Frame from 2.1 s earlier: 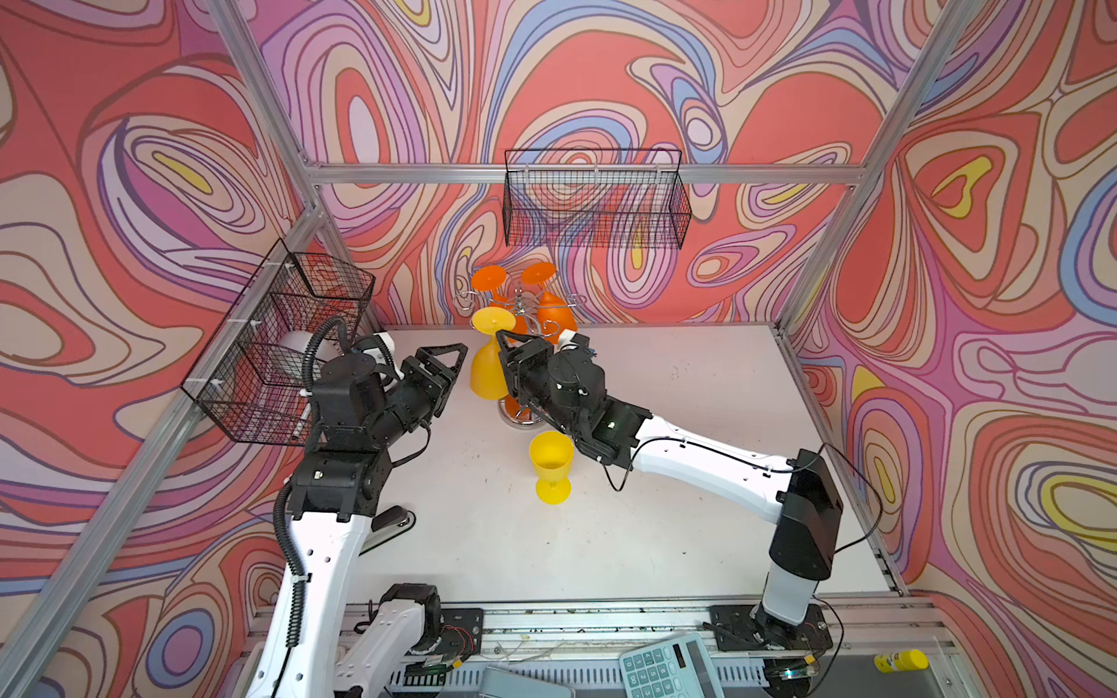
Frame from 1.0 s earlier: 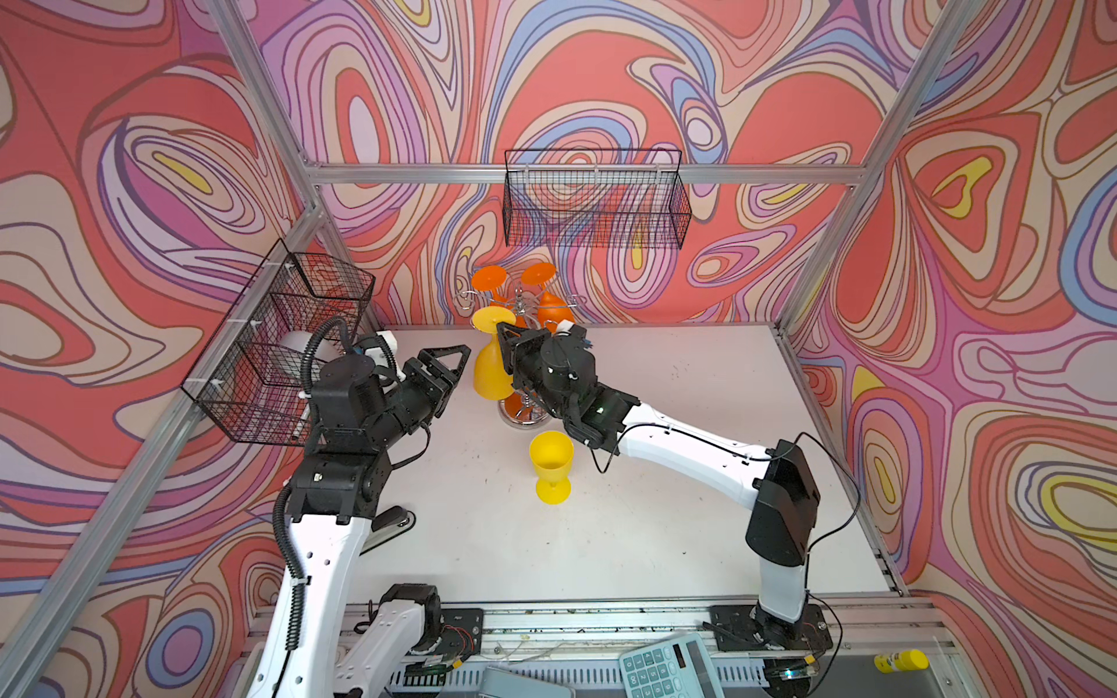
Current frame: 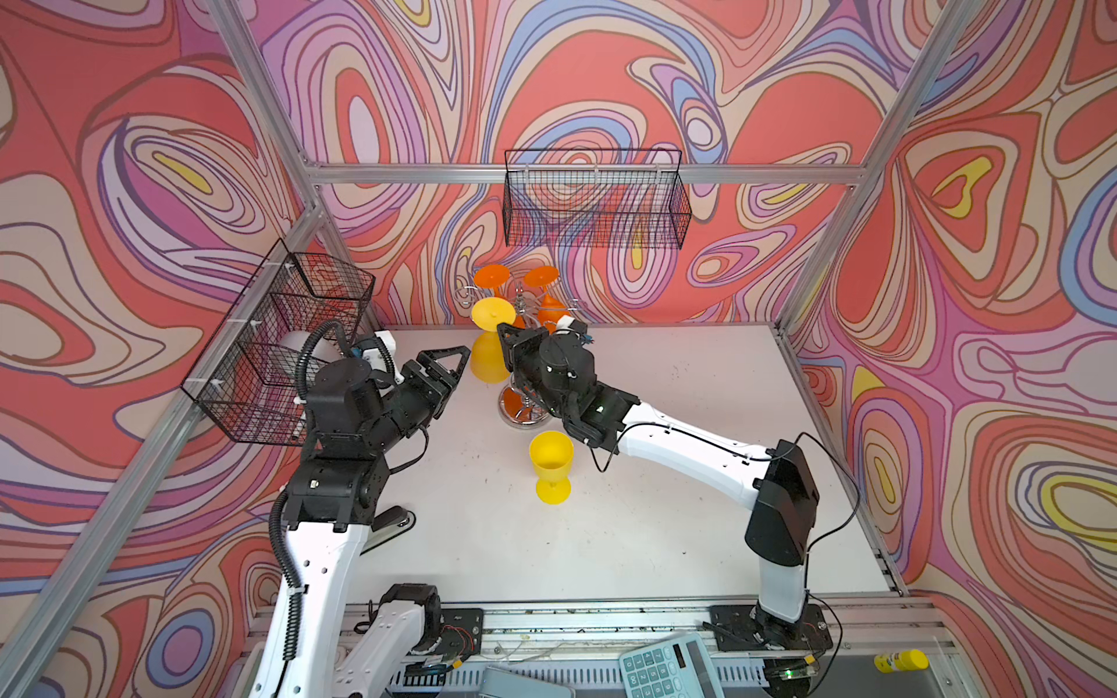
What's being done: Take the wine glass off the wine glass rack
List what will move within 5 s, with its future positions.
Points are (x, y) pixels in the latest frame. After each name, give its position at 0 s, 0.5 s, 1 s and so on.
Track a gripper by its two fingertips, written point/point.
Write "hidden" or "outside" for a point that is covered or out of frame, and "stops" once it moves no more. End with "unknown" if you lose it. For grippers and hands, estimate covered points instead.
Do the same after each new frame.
robot's left gripper: (456, 372)/(467, 351) (455, 377)/(468, 357) (446, 381)/(460, 361) (445, 382)/(458, 362) (441, 383)/(454, 362) (441, 385)/(453, 364) stops
robot's right gripper: (501, 324)/(501, 324) (497, 330)/(497, 330) (498, 328)/(498, 328) (495, 332)/(495, 332) (482, 321)/(482, 321) (478, 327)/(478, 327) (488, 318)/(488, 318) (499, 327)/(499, 327) (509, 323)/(509, 323) (508, 327)/(508, 327) (523, 323)/(523, 323)

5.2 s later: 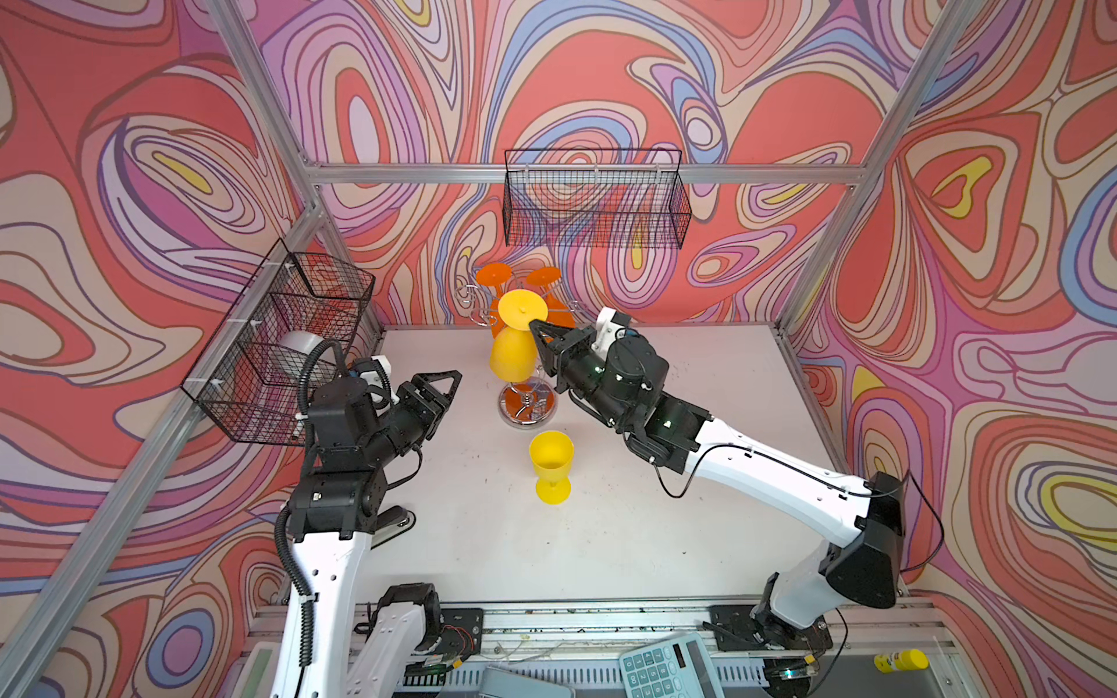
yellow wine glass: (517, 342) (543, 357) (590, 368) (639, 377) (668, 377) (693, 377) (691, 379) (689, 384) (694, 387) (676, 394) (664, 395)
robot's left gripper: (447, 395)/(458, 375) (447, 403)/(458, 383) (446, 400)/(459, 381) (447, 388)/(462, 370) (484, 357)/(507, 347) (523, 338)/(552, 337) (543, 342)/(576, 347) (576, 354)/(608, 361) (594, 363)/(626, 369) (606, 378)/(636, 380) (613, 387)/(643, 383)
robot's right gripper: (533, 322)/(533, 322) (558, 339)/(558, 339) (596, 355)/(596, 355) (631, 376)/(631, 376) (638, 411)/(638, 411) (654, 411)/(654, 411) (663, 420)/(663, 420) (667, 432)/(667, 432) (673, 438)/(673, 438) (660, 446)/(660, 446) (652, 450)/(652, 450)

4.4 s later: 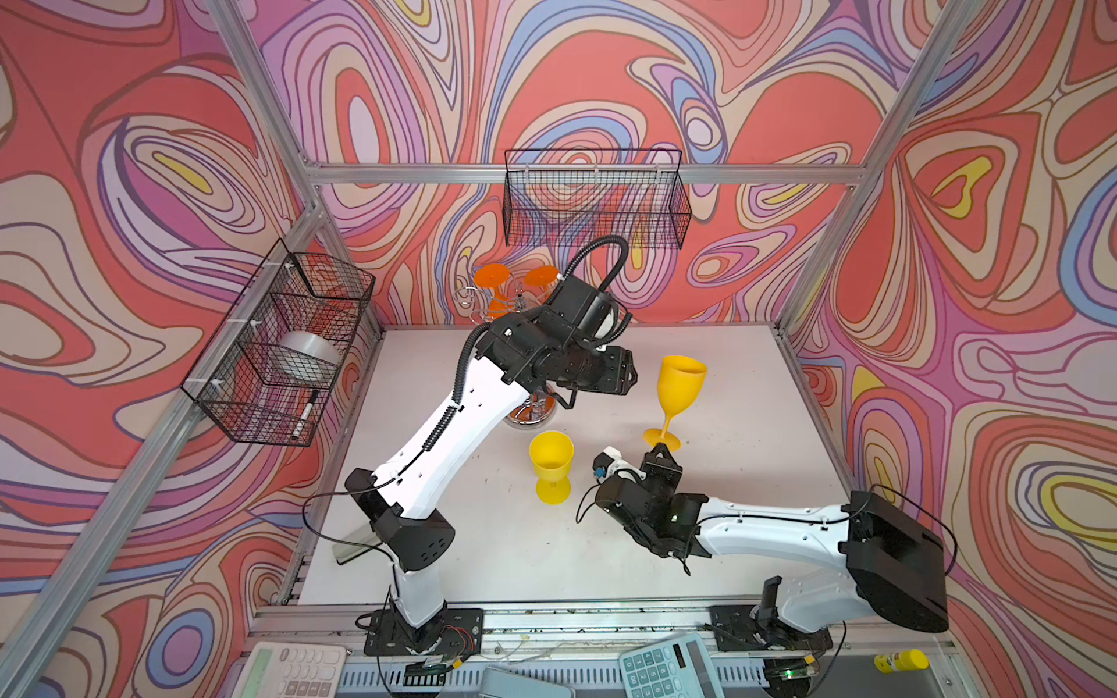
yellow wine glass: (677, 394) (666, 395) (654, 396) (645, 398) (637, 401) (632, 400) (625, 400) (628, 401) (631, 403) (631, 406) (636, 394)
robot's left gripper: (605, 377)/(635, 379) (613, 385)/(643, 382) (615, 383)/(644, 372) (611, 388)/(639, 371) (613, 391)/(637, 376) (609, 390)/(625, 378) (602, 396)/(615, 386) (603, 402)/(615, 393) (609, 407)/(619, 400) (607, 413)/(610, 411) (617, 409)/(618, 408)
robot's right gripper: (662, 446)/(662, 446) (652, 450)/(652, 450) (645, 450)/(645, 450) (641, 450)/(641, 450) (636, 453)/(636, 453) (632, 452)/(632, 452) (627, 451)/(627, 451) (628, 449)/(628, 449) (634, 452)/(634, 452) (641, 454)/(641, 454) (645, 459)/(651, 437)

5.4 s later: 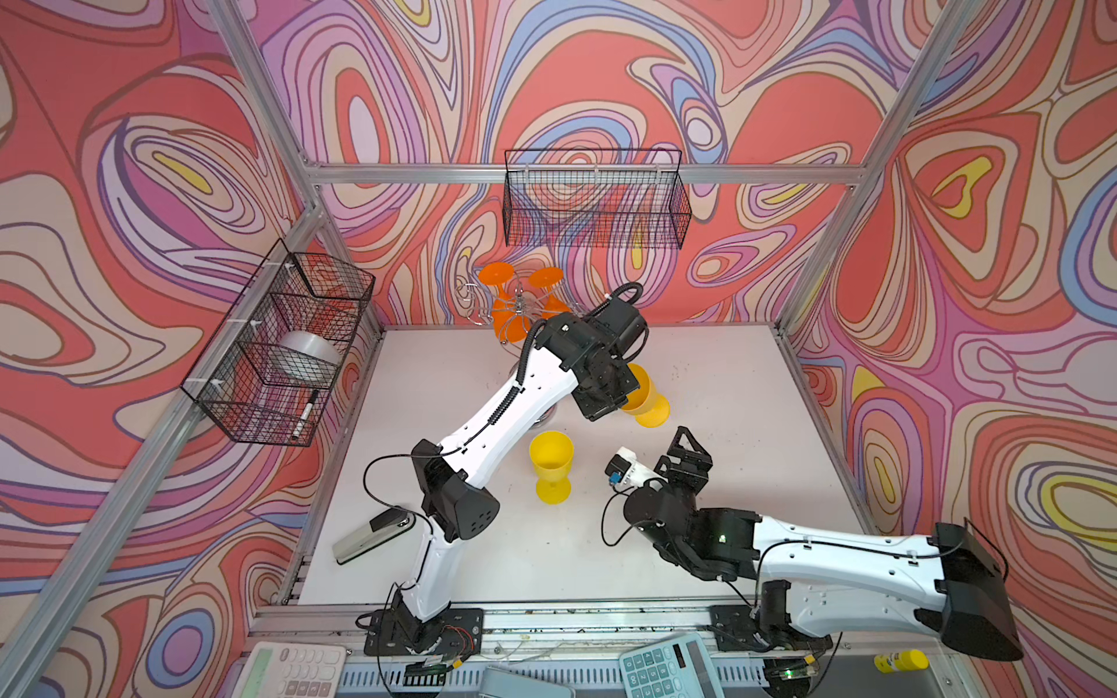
yellow wine glass: (639, 393) (640, 401) (640, 410) (636, 417) (630, 424) (611, 425) (603, 429) stops
robot's left gripper: (618, 407)/(618, 406) (623, 416)/(624, 416) (617, 418)/(617, 418) (614, 424)/(615, 424) (608, 421)/(609, 421) (592, 415)/(593, 415) (581, 419)/(582, 419) (582, 424)/(583, 424) (569, 418)/(595, 429) (565, 399)/(601, 413) (568, 368)/(617, 385)
robot's right gripper: (665, 457)/(683, 430) (682, 433)/(723, 412) (715, 411)/(772, 399) (709, 366)/(765, 358) (701, 365)/(753, 360) (701, 365)/(752, 361) (696, 371)/(746, 367) (694, 376)/(743, 372) (695, 375)/(744, 371) (698, 369)/(748, 366) (699, 361)/(753, 359)

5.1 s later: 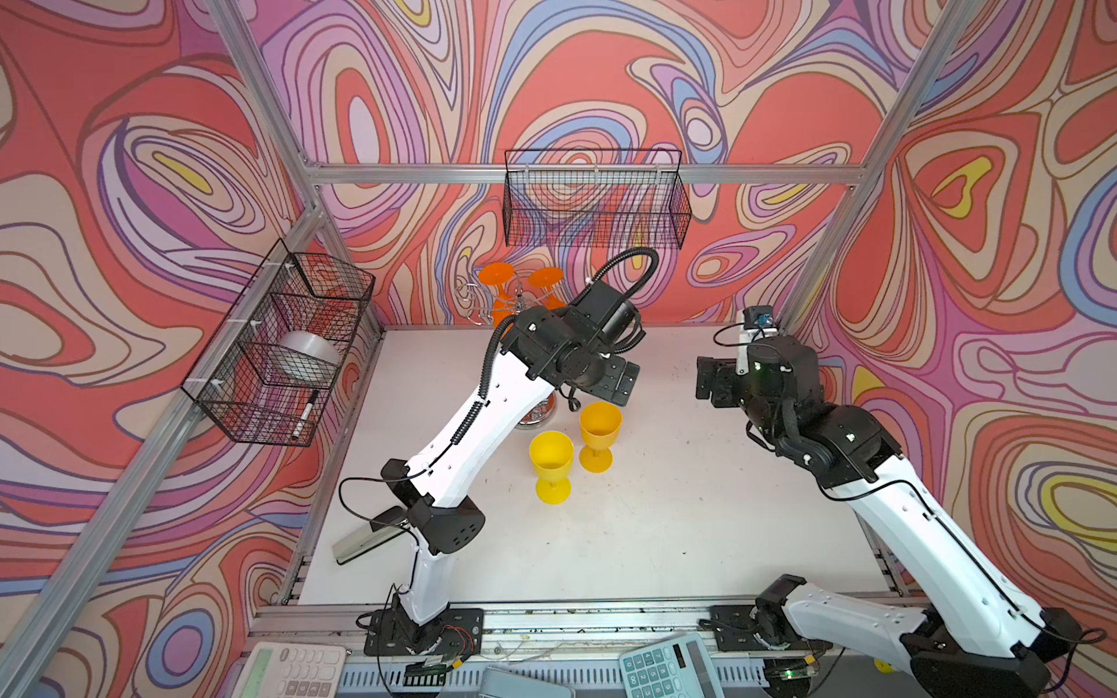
orange wine glass: (506, 305) (506, 305) (506, 305) (506, 305) (506, 305) (506, 305) (506, 305) (508, 304) (517, 297) (523, 297) (530, 297)
robot's left gripper: (576, 367)/(625, 386) (569, 335)/(625, 359) (471, 346)/(514, 346) (457, 360)/(471, 350) (475, 336)/(483, 324) (476, 332)/(481, 320) (472, 331)/(477, 319) (472, 324)/(473, 320) (470, 317)/(470, 317) stops
robot's right gripper: (699, 360)/(753, 358) (684, 350)/(734, 350) (621, 331)/(650, 341) (608, 317)/(628, 330) (609, 317)/(629, 331) (607, 317)/(626, 331) (612, 316)/(630, 328) (614, 320)/(633, 332) (616, 324)/(637, 335) (617, 325)/(638, 335) (591, 335)/(612, 343)

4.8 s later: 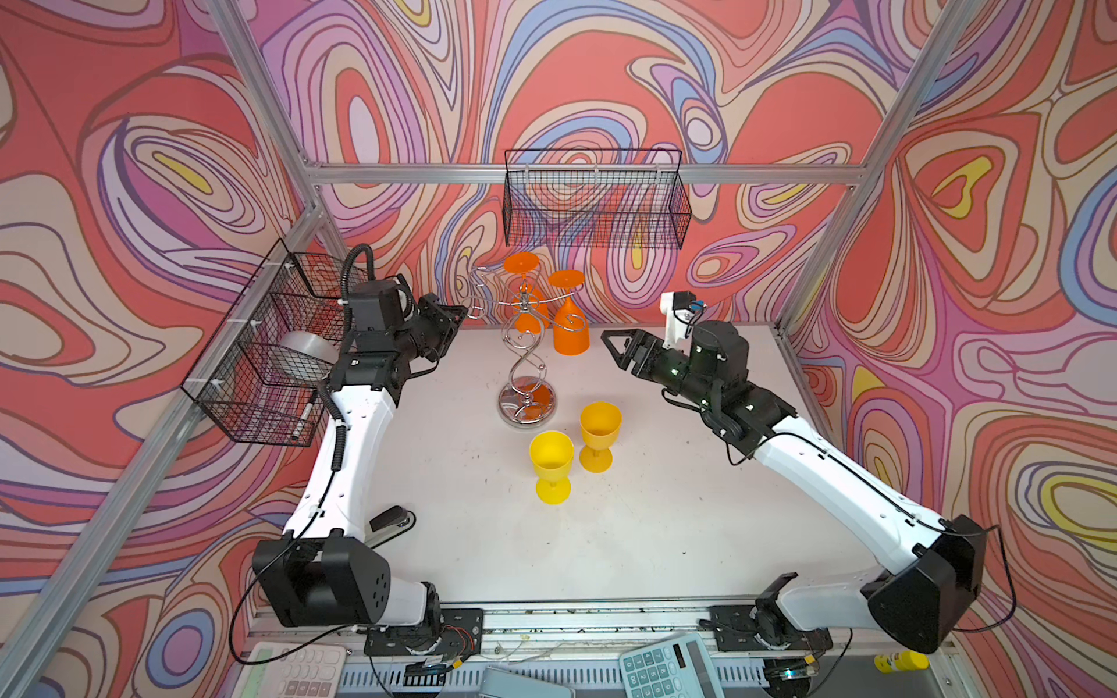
orange wine glass: (527, 297) (534, 298) (535, 298) (535, 298) (550, 305) (558, 312) (564, 319) stops
orange wine glass: (569, 318) (570, 320) (568, 320) (565, 323) (567, 346) (562, 354) (552, 361) stops
robot's left gripper: (465, 311)/(465, 311) (461, 306)/(462, 305) (460, 303)/(462, 299) (457, 308)/(464, 292) (454, 315)/(467, 290) (452, 316)/(466, 292) (449, 317)/(464, 293) (440, 326)/(463, 295) (439, 349)/(465, 320) (453, 374)/(493, 358) (477, 367)/(525, 367)
robot's right gripper: (603, 334)/(624, 343) (574, 324)/(598, 328) (553, 338)/(579, 331) (535, 338)/(561, 327) (523, 347)/(549, 334) (501, 356)/(528, 342) (482, 353)/(511, 341) (478, 344)/(509, 332) (558, 293)/(589, 289) (595, 306)/(612, 318) (583, 315)/(591, 333)

